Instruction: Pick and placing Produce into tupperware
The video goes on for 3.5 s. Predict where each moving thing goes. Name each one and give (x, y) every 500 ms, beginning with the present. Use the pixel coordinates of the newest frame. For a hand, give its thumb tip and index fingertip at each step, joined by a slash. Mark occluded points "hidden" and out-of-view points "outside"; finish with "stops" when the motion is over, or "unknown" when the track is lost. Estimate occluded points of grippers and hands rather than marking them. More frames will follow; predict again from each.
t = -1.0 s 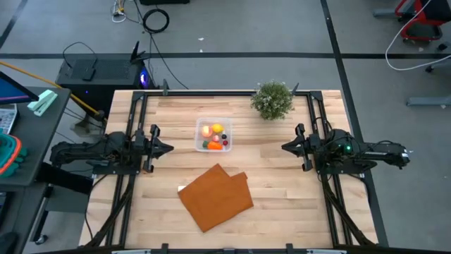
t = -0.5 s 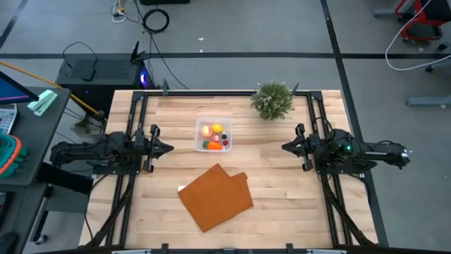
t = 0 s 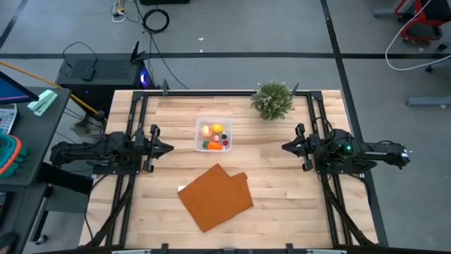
black computer mouse: (7, 243) hidden (7, 243) (7, 239) (6, 233) (5, 234) stops
human hand: (0, 250)/(8, 248) (1, 222)/(25, 219) (0, 245)/(10, 243) (1, 238)/(14, 240) (0, 238)/(11, 232) stops

